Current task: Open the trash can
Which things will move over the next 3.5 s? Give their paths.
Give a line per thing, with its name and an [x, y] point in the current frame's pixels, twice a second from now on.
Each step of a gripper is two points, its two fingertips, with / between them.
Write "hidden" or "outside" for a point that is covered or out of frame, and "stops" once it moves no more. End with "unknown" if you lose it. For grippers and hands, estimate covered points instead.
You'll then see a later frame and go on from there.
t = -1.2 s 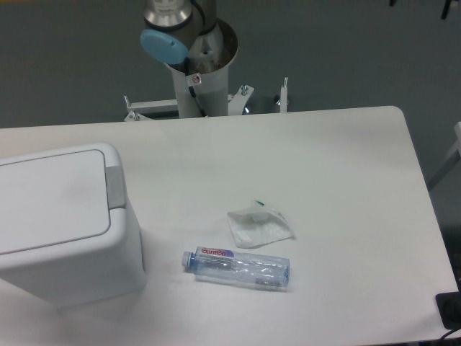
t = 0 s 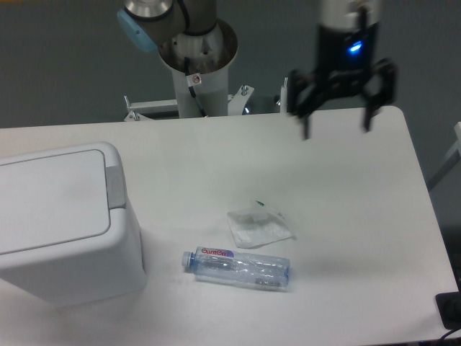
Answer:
gripper: [375, 125]/[320, 134] [237, 164]/[184, 165] [183, 187]/[129, 184] [177, 185]/[124, 182] [170, 186]/[119, 183] [169, 190]/[117, 187] [169, 190]/[118, 187] [172, 190]/[115, 183]

